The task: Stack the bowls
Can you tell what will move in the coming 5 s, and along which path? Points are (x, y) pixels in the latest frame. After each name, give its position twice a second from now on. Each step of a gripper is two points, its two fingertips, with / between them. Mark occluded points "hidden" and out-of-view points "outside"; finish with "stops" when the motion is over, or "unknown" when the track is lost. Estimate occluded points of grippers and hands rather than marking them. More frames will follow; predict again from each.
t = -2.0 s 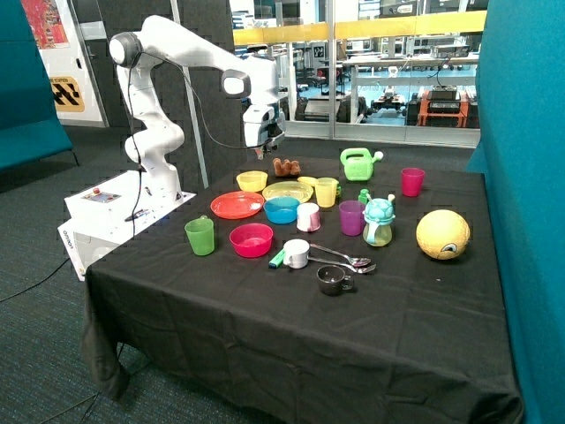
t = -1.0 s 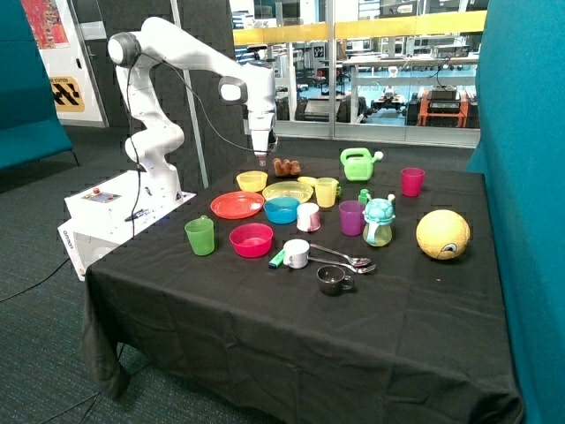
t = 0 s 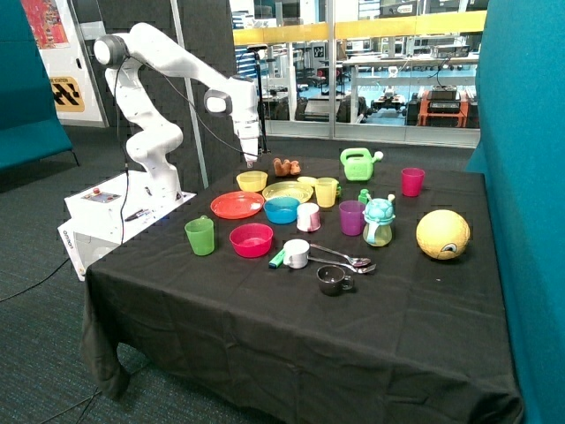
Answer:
gripper: (250, 167)/(250, 166) (246, 174)/(245, 172) (246, 180)/(245, 177) (249, 182)/(248, 180) (250, 183)/(249, 181) (254, 185)/(253, 182) (255, 187)/(254, 184) (255, 188)/(255, 187) (256, 188)/(256, 187) (255, 186)/(255, 186) (255, 181)/(255, 180)

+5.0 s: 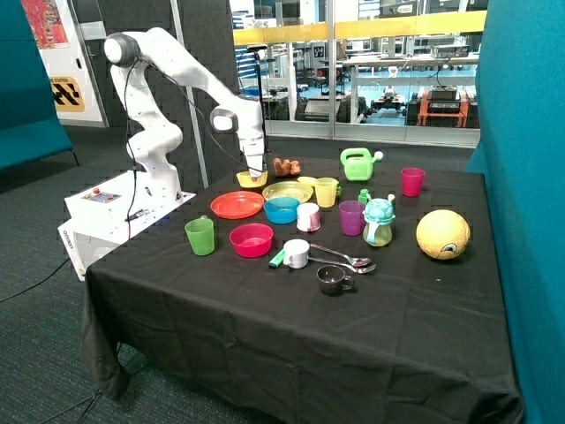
yellow plastic bowl: (252, 178) (255, 173) (264, 169) (270, 170) (275, 175) (280, 181) (280, 187) (278, 193) (278, 199) (280, 202) (281, 205)
gripper: (255, 181)/(255, 180) (258, 175)/(258, 174) (266, 170)/(266, 170) (271, 171)/(271, 171) (272, 176)/(272, 176) (274, 183)/(274, 182) (271, 189)/(272, 189) (269, 194)/(269, 194) (272, 197)/(272, 197) (274, 201)/(274, 201) (275, 205)/(275, 205)

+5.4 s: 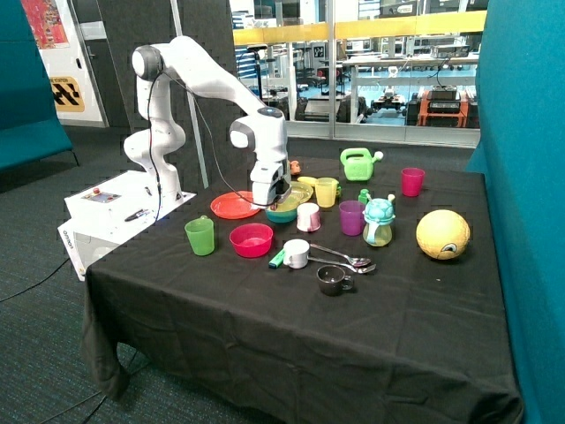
gripper: (275, 208)/(275, 208) (274, 210)/(275, 209) (273, 210)/(273, 209) (272, 209)/(272, 209) (273, 210)/(274, 209) (272, 214)/(278, 206) (270, 210)/(276, 202) (262, 208)/(268, 202) (253, 213)/(260, 206) (251, 220)/(258, 214) (254, 227)/(261, 220)

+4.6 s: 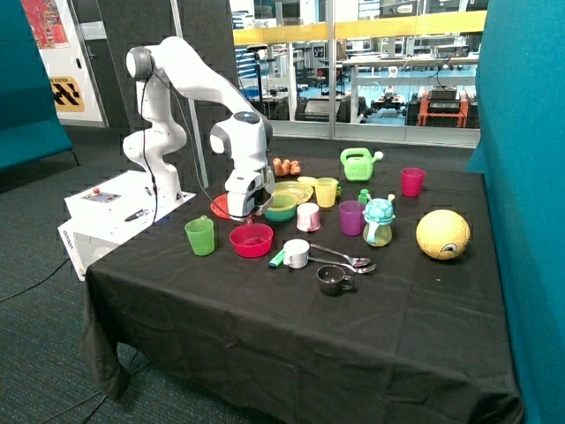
pink plastic bowl: (252, 240) (253, 240) (253, 239) (254, 237) (255, 231) (256, 225) (259, 217) (263, 204) (268, 192) (269, 186) (269, 184)
gripper: (251, 222)/(258, 215) (256, 228)/(262, 222) (261, 230)/(264, 227) (262, 230)/(263, 229) (263, 226)/(264, 225) (263, 219)/(263, 218) (266, 204)/(267, 204) (271, 190)/(271, 190) (271, 181)/(271, 181) (271, 175)/(271, 175) (271, 175)/(271, 175)

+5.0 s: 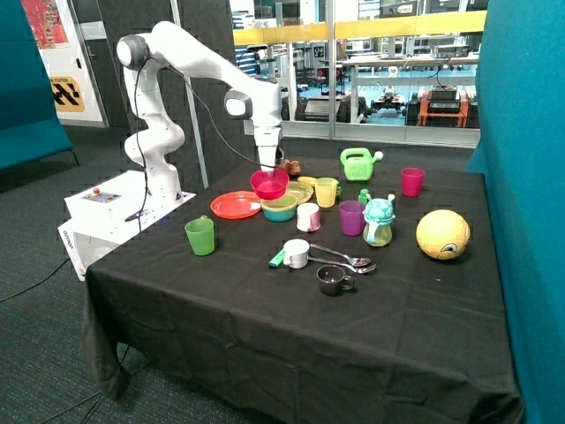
pink plastic bowl: (269, 184) (273, 188) (276, 191) (279, 194) (281, 195) (279, 198) (278, 200) stops
gripper: (271, 175)/(271, 175) (273, 178)/(273, 178) (278, 182)/(278, 182) (280, 185)/(280, 185) (281, 186)/(281, 186) (280, 189)/(280, 189) (278, 190)/(278, 190) (277, 191)/(277, 191) (278, 192)/(278, 191) (279, 195)/(279, 189) (275, 190)/(275, 183)

